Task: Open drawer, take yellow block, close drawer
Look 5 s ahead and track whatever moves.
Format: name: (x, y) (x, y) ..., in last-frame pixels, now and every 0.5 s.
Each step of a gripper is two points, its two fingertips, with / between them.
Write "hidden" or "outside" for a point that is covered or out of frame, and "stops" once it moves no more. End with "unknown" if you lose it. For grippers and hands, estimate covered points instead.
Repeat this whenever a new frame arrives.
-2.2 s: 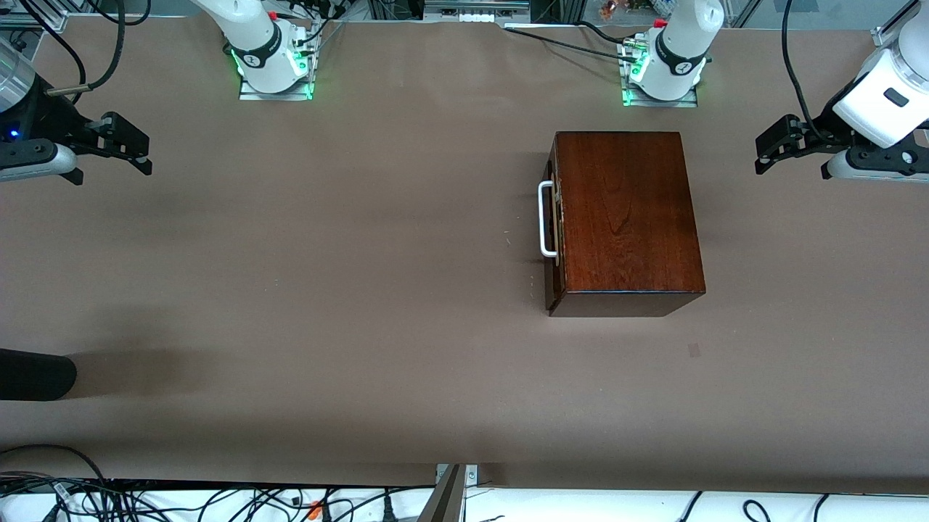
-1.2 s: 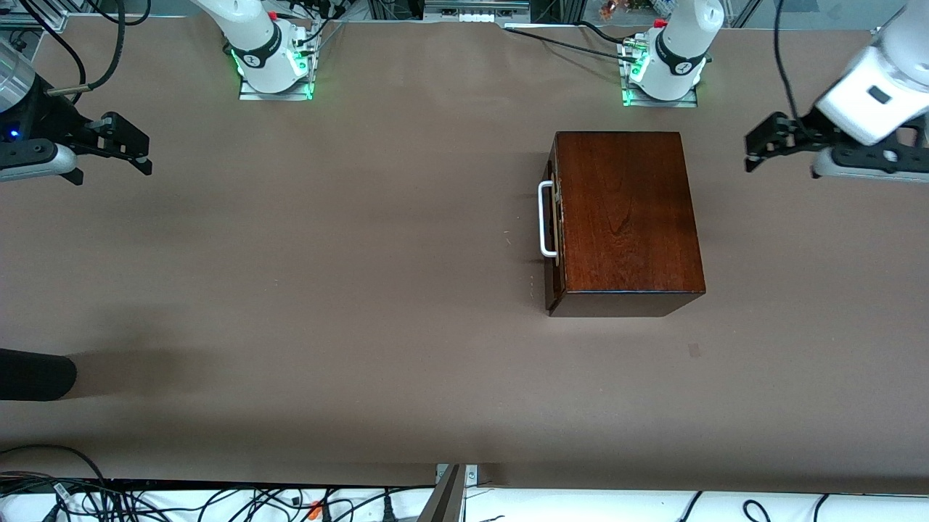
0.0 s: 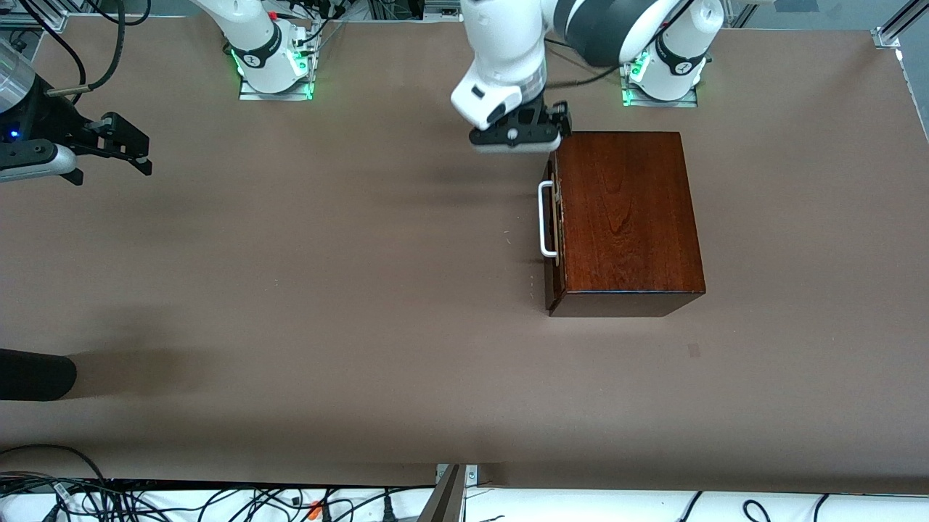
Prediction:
wooden drawer with white handle: (584, 222) (584, 222) (584, 222) (584, 222) (584, 222) (582, 222) (573, 222) (560, 222) (549, 222) (539, 222) (528, 222)
yellow block: hidden hidden hidden hidden hidden hidden (560, 212) (554, 212) (541, 212) (529, 212) (517, 212)
robot's left gripper: (501, 146)/(551, 144) (497, 192)/(542, 189) (499, 219)/(541, 218) (506, 224)/(547, 222) (510, 227)/(550, 223) (506, 230)/(545, 226) (497, 229)/(536, 224) (478, 228)/(516, 222) (466, 228)/(505, 222) (449, 225)/(487, 220) (436, 222)/(475, 217)

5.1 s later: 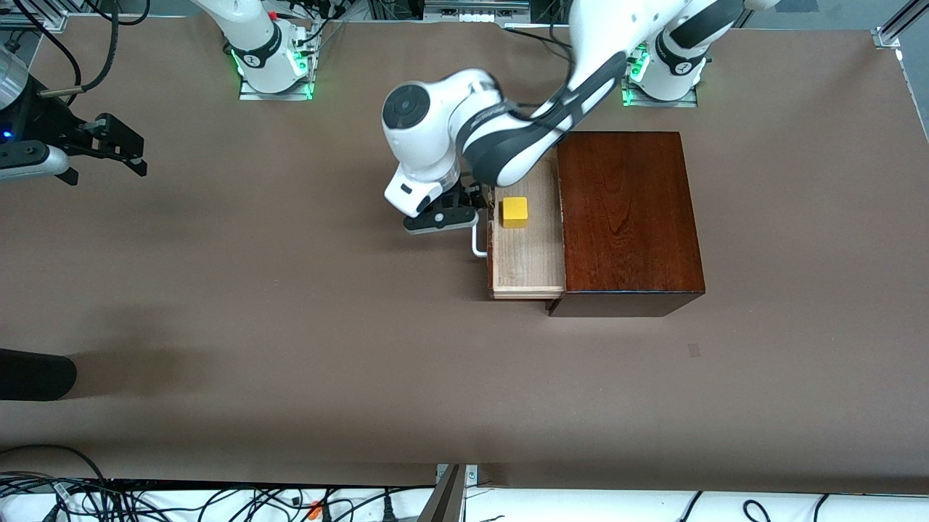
robot's left gripper: (432, 219)/(474, 213) (471, 199)/(522, 187) (522, 213)/(574, 197) (599, 226)/(654, 213) (684, 207)/(743, 201) (747, 180)/(807, 181) (771, 184)/(831, 186) stops

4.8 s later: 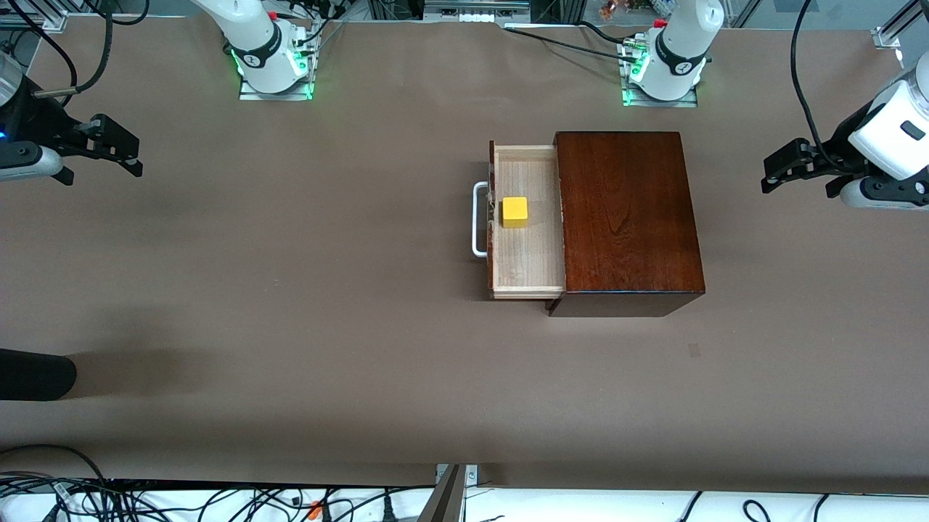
robot's right gripper: (74, 179)/(137, 172) (74, 179)/(137, 172) (74, 179)/(137, 172) (74, 179)/(137, 172) (73, 183)/(136, 176) (148, 198)/(207, 183) (278, 167)/(324, 136) (378, 143)/(406, 105) (474, 169)/(485, 129) (511, 202)/(514, 163) (516, 211)/(514, 173)

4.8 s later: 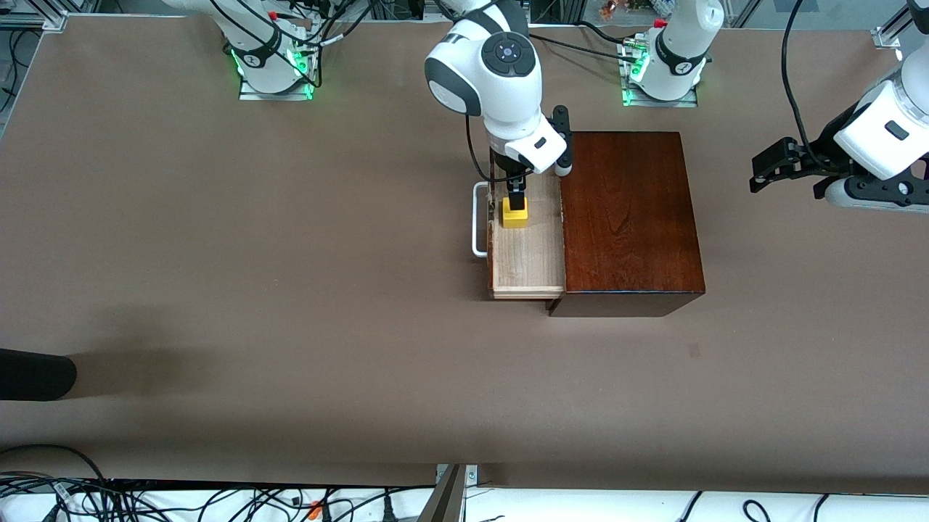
yellow block: (514, 212) (514, 212) (514, 213) (514, 213) (514, 214) (512, 212) (440, 226) (351, 244) (274, 256) (233, 259) (221, 252)
robot's left gripper: (754, 186)/(813, 191) (752, 189)/(811, 194) (752, 190)/(811, 195) (752, 190)/(811, 195) (752, 190)/(811, 195) (752, 191)/(811, 196) (753, 191)/(812, 196) (725, 185)/(784, 194) (584, 119)/(637, 147) (492, 106)/(523, 148) (456, 139)/(457, 181)
robot's right gripper: (517, 208)/(516, 170) (511, 217)/(510, 180) (514, 221)/(512, 184) (515, 224)/(513, 187) (511, 229)/(508, 193) (512, 225)/(511, 204) (489, 210)/(492, 186) (344, 244)/(362, 218) (252, 261)/(276, 239) (209, 261)/(236, 244) (190, 261)/(217, 247)

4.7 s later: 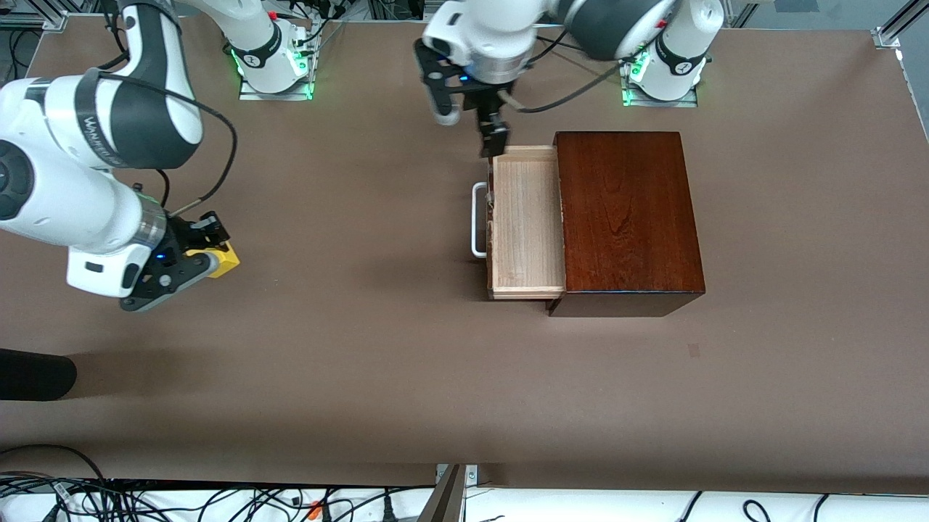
wooden drawer with white handle: (525, 222) (525, 222) (525, 222) (525, 222) (528, 222) (545, 222) (567, 222) (581, 222) stops
yellow block: (221, 260) (221, 247) (229, 240) (249, 241) (266, 243) (255, 250) (246, 255) stops
robot's left gripper: (470, 111)/(487, 154) (459, 156)/(455, 197) (467, 174)/(461, 213) (478, 185)/(472, 223) (486, 190)/(482, 229) (505, 192)/(503, 231) (534, 192)/(534, 231) (553, 191)/(556, 231) (538, 186)/(544, 225) (518, 166)/(548, 200) (588, 157)/(642, 182)
robot's right gripper: (194, 262)/(221, 247) (193, 253)/(220, 242) (214, 236)/(237, 228) (246, 236)/(268, 231) (251, 243)/(272, 240) (240, 252)/(262, 249) (222, 258)/(253, 255) (176, 260)/(220, 257) (145, 217)/(195, 216) (110, 187)/(165, 184) (107, 180)/(161, 177)

